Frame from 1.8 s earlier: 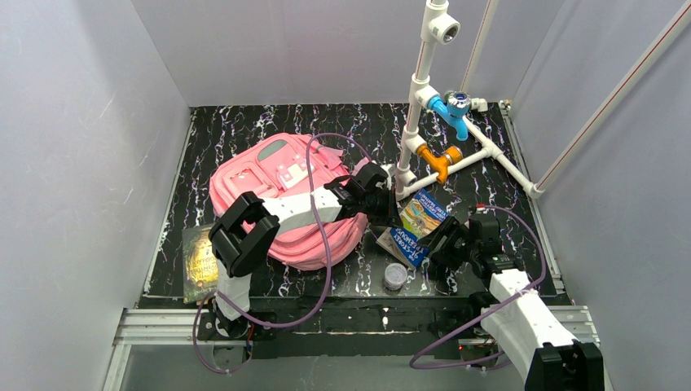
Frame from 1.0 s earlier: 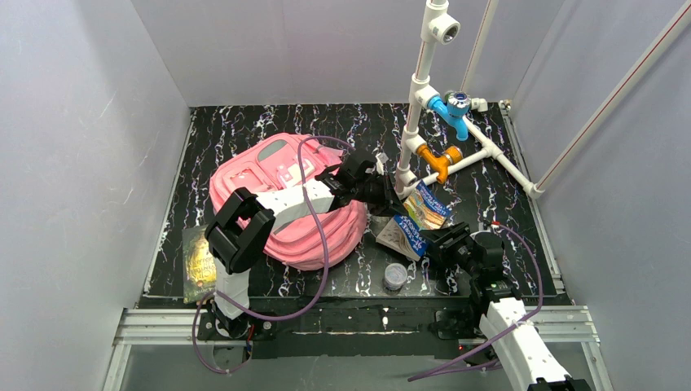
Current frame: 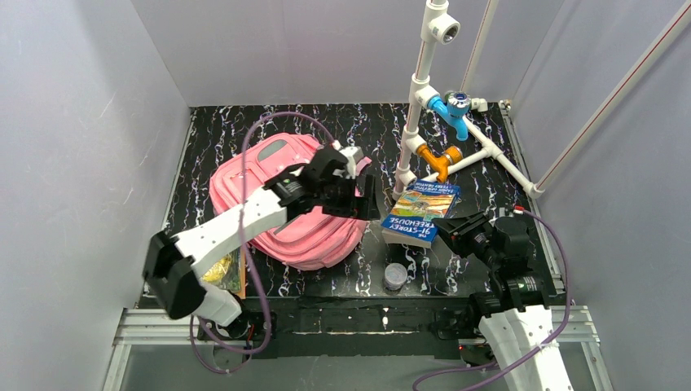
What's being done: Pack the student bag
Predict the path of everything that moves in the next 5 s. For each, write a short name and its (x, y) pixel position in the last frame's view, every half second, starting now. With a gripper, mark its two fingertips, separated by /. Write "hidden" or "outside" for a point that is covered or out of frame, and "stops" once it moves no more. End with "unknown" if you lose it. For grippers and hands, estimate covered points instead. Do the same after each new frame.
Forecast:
blue Treehouse paperback: (420, 214) (400, 225) (389, 214) (388, 204) (388, 204) (388, 202) (388, 201) (380, 203) (346, 203) (336, 202) (325, 201)
robot's left gripper: (351, 213)/(380, 217) (324, 215)/(352, 209) (338, 225)/(352, 200) (332, 206)/(338, 183) (354, 217)/(370, 198) (363, 221)/(377, 202) (370, 216)/(379, 200) (368, 210)/(370, 206) (331, 206)/(333, 202) (319, 206)/(320, 201) (319, 209)/(320, 205)
robot's right gripper: (434, 221)/(435, 226) (417, 228)/(419, 233) (410, 211)/(410, 215) (410, 208)/(409, 212) (410, 207)/(409, 211) (411, 203)/(410, 207) (410, 204)/(409, 208) (404, 213)/(404, 217) (359, 235)/(365, 251) (347, 216)/(351, 232) (343, 207)/(343, 221)

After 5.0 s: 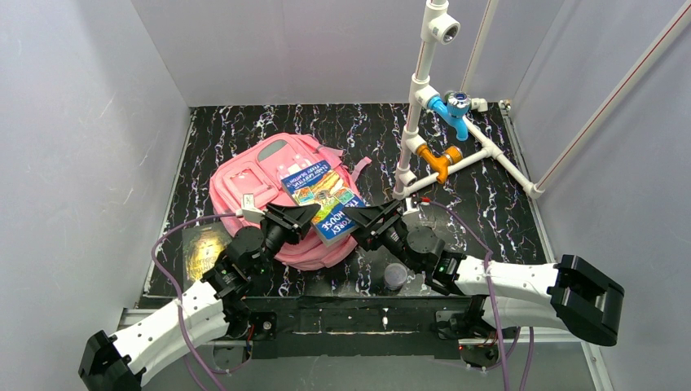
pink backpack: (286, 201) (286, 201) (286, 201) (287, 201) (287, 201) (286, 199) (282, 204) (283, 209) (285, 214) stops
blue Treehouse paperback: (325, 201) (345, 211) (370, 221) (401, 226) (399, 231) (387, 237) (347, 243) (329, 231) (317, 215) (310, 208) (304, 206)
robot's left gripper: (319, 209)/(319, 204) (324, 212)/(325, 207) (300, 227)/(318, 217) (322, 235)/(341, 245) (324, 230)/(328, 233) (308, 201)/(310, 202) (305, 198)/(307, 199) (304, 202)/(306, 203) (303, 206)/(305, 208) stops
robot's right gripper: (343, 208)/(344, 222) (341, 214)/(341, 218) (384, 231)/(385, 236) (407, 236)/(409, 240) (402, 242)/(405, 245) (387, 247)/(390, 250) (352, 251)/(355, 255) (337, 224)/(340, 228) (320, 210)/(322, 215) (324, 200)/(329, 210) (318, 209)/(321, 212)

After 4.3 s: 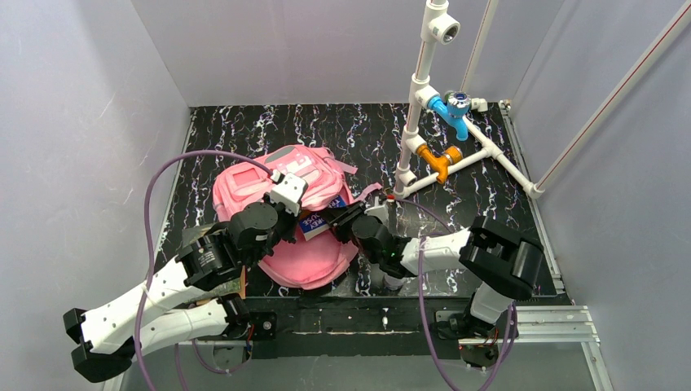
blue Treehouse paperback: (313, 210) (307, 207) (301, 205) (298, 202) (300, 202) (305, 201) hidden hidden hidden hidden hidden
robot's left gripper: (302, 206)/(304, 207) (298, 205)/(300, 206) (298, 205)/(300, 206) (299, 205)/(301, 207) (299, 205)/(301, 207) (298, 207)/(300, 208) (296, 209)/(298, 210) (296, 209)/(298, 211) (295, 212)/(297, 213) (297, 220)/(299, 221) (290, 226)/(303, 231)
robot's right gripper: (319, 209)/(322, 213) (322, 202)/(328, 213) (313, 206)/(317, 210) (311, 200)/(315, 204) (311, 196)/(320, 208) (318, 212)/(325, 218) (311, 201)/(317, 205) (318, 216)/(337, 222) (343, 247)/(363, 224) (328, 224)/(336, 193) (316, 203)/(318, 195)

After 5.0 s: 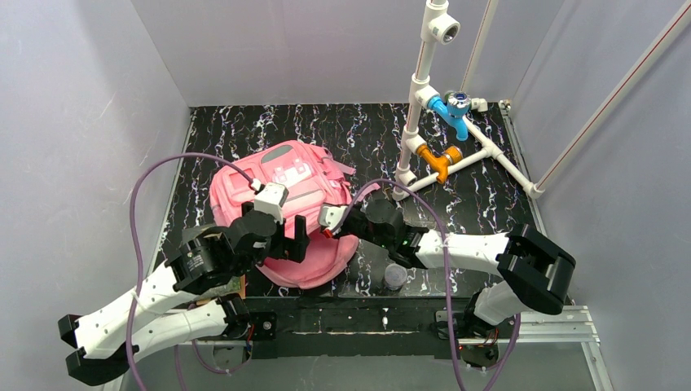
pink backpack: (284, 214) (302, 206) (321, 199) (326, 185) stops
robot's left gripper: (275, 227)/(310, 237) (221, 228)/(253, 210) (264, 197)/(288, 180) (243, 179)/(273, 165) (203, 196)/(240, 181) (201, 211)/(236, 197) (171, 236)/(194, 212) (187, 236)/(206, 214) (199, 226)/(214, 206) (210, 227)/(226, 206) (189, 244)/(205, 214)
robot's right gripper: (323, 205)/(323, 205) (337, 213)/(337, 213) (342, 210)/(342, 210) (336, 208)/(349, 192) (320, 224)/(344, 206) (274, 238)/(298, 223) (264, 240)/(286, 226) (241, 233)/(258, 228) (229, 228)/(247, 224) (230, 226)/(245, 223) (246, 235)/(262, 228)

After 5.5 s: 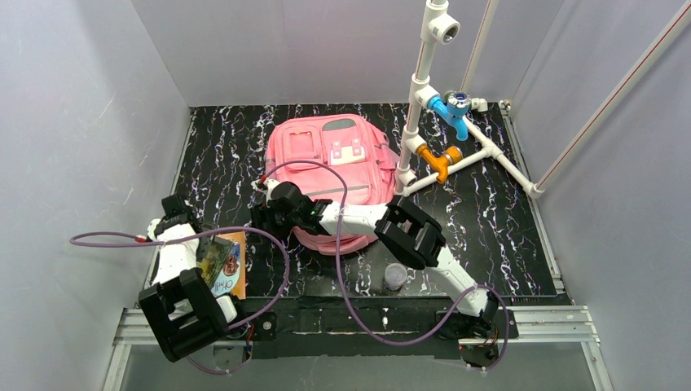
dark green and gold book: (199, 262) (213, 245) (219, 238) (220, 233) (220, 233) (220, 242) stops
thin orange book: (221, 266) (232, 249) (240, 239) stops
robot's left gripper: (202, 271)/(213, 240) (218, 245)/(234, 218) (221, 228)/(242, 202) (194, 205)/(222, 190) (194, 212)/(223, 201) (211, 220)/(235, 200) (184, 241)/(201, 212) (197, 253)/(213, 224) stops

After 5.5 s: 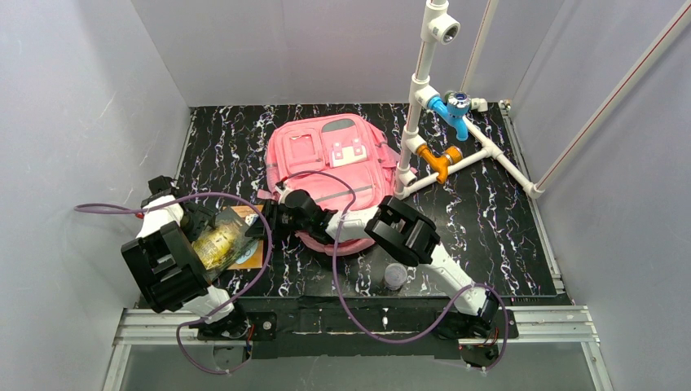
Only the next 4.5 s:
dark green and gold book: (217, 244) (214, 241) (239, 226) (311, 208) (314, 222) (313, 237) (313, 229) (308, 197) (308, 190) (308, 191)
robot's left gripper: (198, 255)/(214, 227) (204, 239)/(223, 212) (226, 159)/(253, 143) (274, 174)/(290, 168) (312, 201)/(319, 201) (318, 219)/(318, 219) (315, 199)/(316, 198) (296, 174)/(297, 172) (298, 173)/(297, 170) (302, 179)/(302, 176)
robot's right gripper: (246, 234)/(255, 237) (243, 234)/(244, 234) (273, 200)/(274, 200) (344, 188)/(345, 188) (353, 194)/(353, 194) (354, 202)/(354, 201) (351, 202)/(359, 200) (319, 248)/(326, 248) (327, 217)/(330, 219) (331, 218)/(331, 218)

